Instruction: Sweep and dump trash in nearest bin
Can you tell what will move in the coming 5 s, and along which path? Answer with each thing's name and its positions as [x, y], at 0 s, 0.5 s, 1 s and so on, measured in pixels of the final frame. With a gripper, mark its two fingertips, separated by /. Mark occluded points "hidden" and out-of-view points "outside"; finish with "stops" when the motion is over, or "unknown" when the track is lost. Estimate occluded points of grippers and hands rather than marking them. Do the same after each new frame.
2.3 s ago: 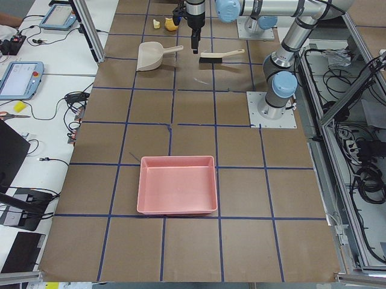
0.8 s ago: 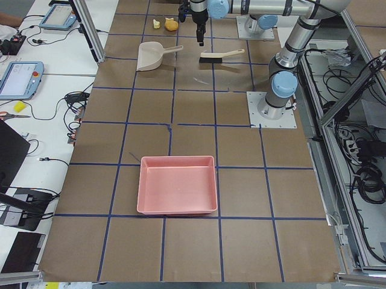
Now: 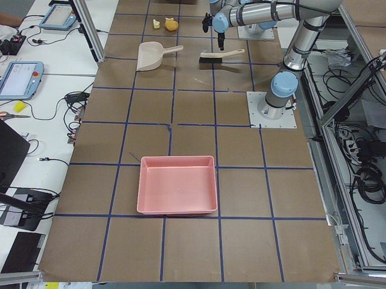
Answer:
hand brush with black bristles: [218, 57] [218, 57] [218, 57] [218, 57] [218, 57] [218, 56] [218, 56] [217, 54] [215, 49] [212, 45] [203, 45]
robot's left gripper: [222, 50]/[223, 40] [228, 58]/[229, 48] [230, 59]/[230, 49] [234, 59]/[233, 49] [235, 58]/[234, 49] [235, 58]/[234, 49] [235, 58]/[235, 51] [235, 57]/[235, 54] [234, 53]/[234, 51] [232, 47]/[232, 44] [225, 42]/[225, 39]
robot's right gripper: outside outside outside outside outside outside outside outside outside outside [182, 13]/[181, 7]

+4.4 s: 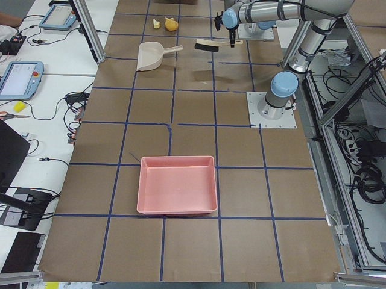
hand brush with black bristles: [214, 45] [205, 45] [197, 47] [190, 53] [184, 58] [183, 60] [184, 59] [183, 58] [182, 57] [175, 44] [168, 31]
beige dustpan: [154, 55] [154, 55] [154, 55] [154, 55] [154, 55] [154, 55] [153, 48] [153, 34] [152, 20] [156, 12] [159, 4]
robot's left gripper: [233, 48]/[233, 46] [227, 42]/[227, 39] [215, 50]/[215, 47] [203, 63]/[203, 59] [202, 61]/[202, 58] [205, 58]/[204, 54] [207, 58]/[206, 54] [206, 58]/[206, 54] [204, 57]/[204, 53] [193, 42]/[193, 39] [187, 33]/[187, 30]
robot's right gripper: outside [183, 8]/[182, 2] [178, 28]/[177, 21] [175, 49]/[174, 40] [175, 54]/[175, 46] [175, 55]/[175, 47] [175, 53]/[175, 50] [172, 46]/[172, 43] [173, 12]/[172, 9] outside outside

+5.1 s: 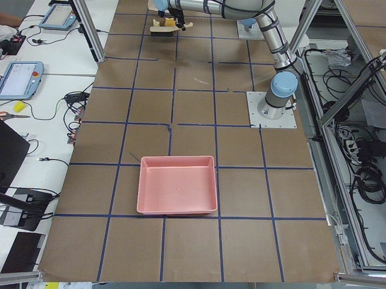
hand brush with black bristles: [167, 30] [169, 28] [170, 26] [172, 22] [173, 16] [173, 12] [169, 15] [165, 20] [161, 27] [164, 25] [170, 20]
beige dustpan: [160, 2] [161, 5] [161, 8] [162, 10] [162, 10] [163, 11] [162, 11] stops
orange lump of trash: [171, 25] [172, 23] [172, 22] [173, 21] hidden hidden hidden [170, 13] [165, 19] [166, 17] [168, 12]
robot's left gripper: [186, 32]/[186, 29] [183, 29]/[184, 26] [186, 29]/[186, 26] [191, 27]/[191, 24] [193, 20]/[193, 17] [192, 11]/[192, 8] [193, 11]/[194, 7] [180, 24]/[180, 21] [177, 32]/[177, 29] [184, 28]/[184, 25] [190, 22]/[190, 19]

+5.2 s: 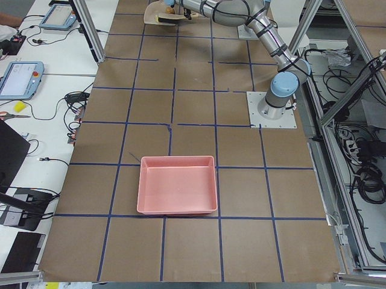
hand brush with black bristles: [173, 18] [175, 13] [177, 10] [175, 21] [173, 33] [184, 41] [196, 49] [204, 54] [206, 56] [208, 57] [211, 57]
orange lump of trash: [169, 10] [167, 14] [165, 17] hidden hidden hidden hidden hidden hidden hidden hidden
robot's left gripper: [191, 19]/[191, 16] [194, 12]/[195, 9] [192, 15]/[192, 12] [183, 22]/[183, 19] [190, 33]/[190, 30] [218, 46]/[217, 44] [227, 55]/[226, 53] [222, 53]/[222, 50] [224, 58]/[225, 55] [226, 59]/[226, 56] [229, 58]/[229, 55]

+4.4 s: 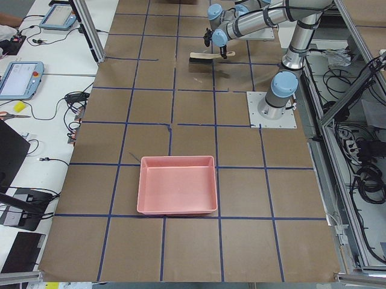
hand brush with black bristles: [207, 57] [210, 57] [213, 56] [215, 56] stops
beige dustpan: hidden hidden hidden hidden hidden [159, 1] [157, 9] [156, 18] [154, 27] [153, 43] [154, 52]
robot's left gripper: [226, 59]/[226, 56] [228, 59]/[228, 55] [232, 57]/[231, 54] [234, 57]/[234, 54] [234, 58]/[234, 55] [234, 58]/[234, 54] [231, 57]/[230, 46] [215, 44]/[215, 34] [194, 48]/[196, 37] [182, 62]/[184, 51] [178, 64]/[180, 52]
robot's right gripper: outside outside outside outside outside outside outside [172, 7]/[171, 5] [173, 20]/[173, 17] [175, 37]/[175, 34] [176, 49]/[176, 45]

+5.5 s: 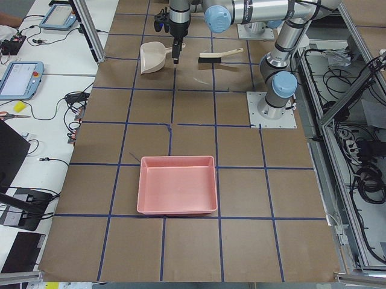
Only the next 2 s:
robot's left gripper: [177, 64]/[180, 52] [176, 64]/[180, 53] [176, 65]/[180, 53] [176, 61]/[180, 49] [179, 55]/[181, 43]
robot's right gripper: [177, 52]/[177, 48] [177, 52]/[176, 47] [175, 42]/[175, 33] [184, 6]/outside outside

